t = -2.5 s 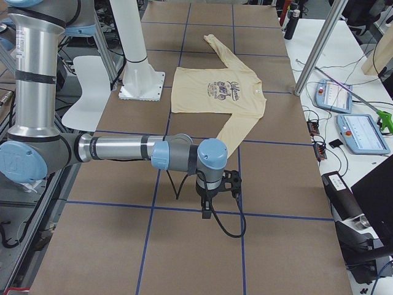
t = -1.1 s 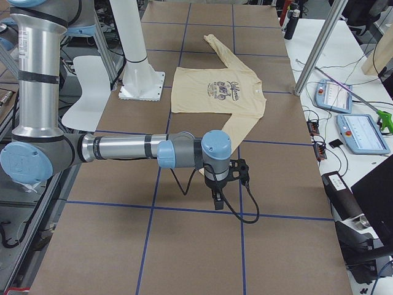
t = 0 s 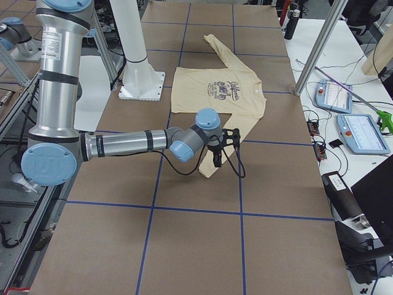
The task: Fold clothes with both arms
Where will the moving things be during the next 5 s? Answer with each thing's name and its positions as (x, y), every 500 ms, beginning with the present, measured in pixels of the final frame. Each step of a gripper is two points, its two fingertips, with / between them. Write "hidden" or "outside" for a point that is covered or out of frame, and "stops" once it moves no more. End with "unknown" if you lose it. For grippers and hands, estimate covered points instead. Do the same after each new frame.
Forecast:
cream long-sleeved printed shirt: (222, 96) (222, 96) (222, 96) (222, 96) (222, 96) (222, 96) (222, 95) (223, 93) (223, 91) (222, 89) (220, 88)
robot's right gripper: (220, 147)/(220, 165) (213, 156)/(213, 173) (209, 166)/(210, 181) (207, 168)/(208, 181) (207, 169)/(207, 178) (208, 170)/(208, 170) (213, 143)/(213, 143) (233, 100)/(233, 100) (243, 68)/(243, 68) (247, 47)/(247, 47) (244, 44)/(244, 46)

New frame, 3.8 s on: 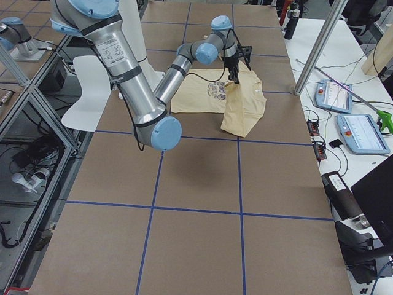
robot's left gripper: outside outside outside outside outside (233, 3)/(227, 8) (223, 16)/(217, 21) (217, 24)/(211, 29) (210, 32)/(204, 37) (206, 36)/(202, 39) (206, 37)/(202, 40)
robot's right gripper: (239, 78)/(239, 78) (247, 53)/(247, 53) (245, 45)/(245, 45) (244, 39)/(242, 44) (245, 39)/(242, 48) (244, 55)/(243, 64) (243, 81)/(244, 92) (239, 107)/(243, 121) (235, 120)/(239, 135) stops

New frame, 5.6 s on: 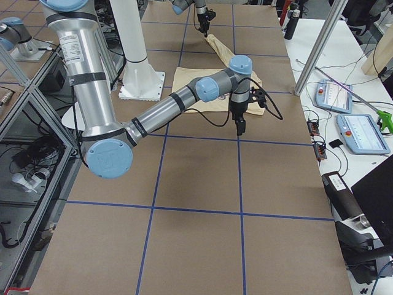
robot's left gripper: (206, 37)/(206, 37) (215, 33)/(215, 34) (229, 29)/(229, 29) (240, 29)/(240, 29) (246, 47)/(246, 47) (239, 79)/(239, 79) (239, 87)/(240, 91) (235, 77)/(233, 84) (223, 62)/(220, 67) (210, 53)/(205, 58) (191, 59)/(188, 65)
robot's right gripper: (234, 120)/(239, 135) (234, 120)/(239, 134) (235, 119)/(239, 133) (235, 118)/(240, 133) (236, 118)/(240, 133) (236, 118)/(240, 132) (236, 118)/(240, 132) (235, 113)/(238, 127) (223, 99)/(222, 112) (200, 89)/(198, 101) (191, 88)/(189, 100)

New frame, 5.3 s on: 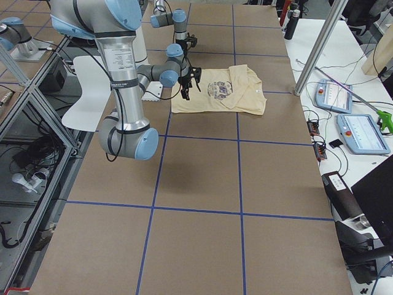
robot's left gripper: (185, 62)/(182, 67) (181, 66)/(179, 69) (179, 67)/(178, 70) stops
robot's right gripper: (191, 88)/(188, 100) (191, 89)/(188, 100) (191, 89)/(188, 100) (191, 89)/(188, 100) (190, 89)/(188, 100) (187, 92)/(184, 104) (179, 101)/(176, 111) (176, 105)/(174, 113) (175, 107)/(173, 113) stops

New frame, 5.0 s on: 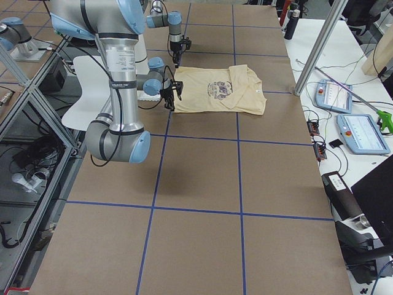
cream long-sleeved printed shirt: (219, 90) (219, 90) (211, 88) (203, 86) (197, 85) (204, 87) (208, 88) stops
robot's left gripper: (177, 68)/(177, 68) (177, 67)/(177, 68) (173, 59)/(173, 59) (163, 42)/(163, 42) (175, 46)/(175, 46) (201, 51)/(201, 51) (212, 48)/(212, 48) (216, 56)/(216, 56) (219, 64)/(219, 64) (219, 60)/(218, 64) (211, 57)/(208, 62)
robot's right gripper: (174, 109)/(173, 111) (174, 109)/(174, 109) (176, 96)/(176, 96) (157, 69)/(157, 69) (172, 77)/(172, 77) (205, 84)/(205, 84) (218, 89)/(218, 89) (227, 96)/(227, 96) (231, 104)/(231, 104) (232, 103)/(231, 107) (236, 101)/(232, 113)

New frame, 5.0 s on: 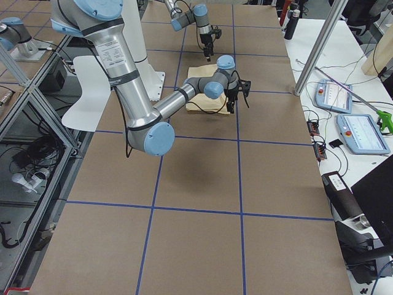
cream long-sleeved printed shirt: (209, 90) (209, 90) (209, 90) (209, 90) (209, 90) (209, 89) (212, 87) (221, 82) (230, 78) (236, 77) (236, 77)
robot's left gripper: (210, 57)/(207, 63) (197, 65)/(194, 69) (195, 67)/(193, 70) (193, 68)/(192, 71) (192, 69)/(190, 71) (190, 70)/(190, 70) (198, 62)/(198, 62) (227, 62)/(227, 62) (252, 60)/(252, 60) (258, 58)/(257, 60) (253, 53)/(249, 59)
robot's right gripper: (235, 101)/(232, 113) (235, 103)/(232, 115) (235, 103)/(232, 115) (235, 103)/(232, 115) (235, 102)/(232, 114) (235, 102)/(232, 114) (235, 102)/(232, 114) (234, 102)/(231, 114) (234, 102)/(231, 114) (234, 101)/(231, 113) (236, 89)/(232, 101)

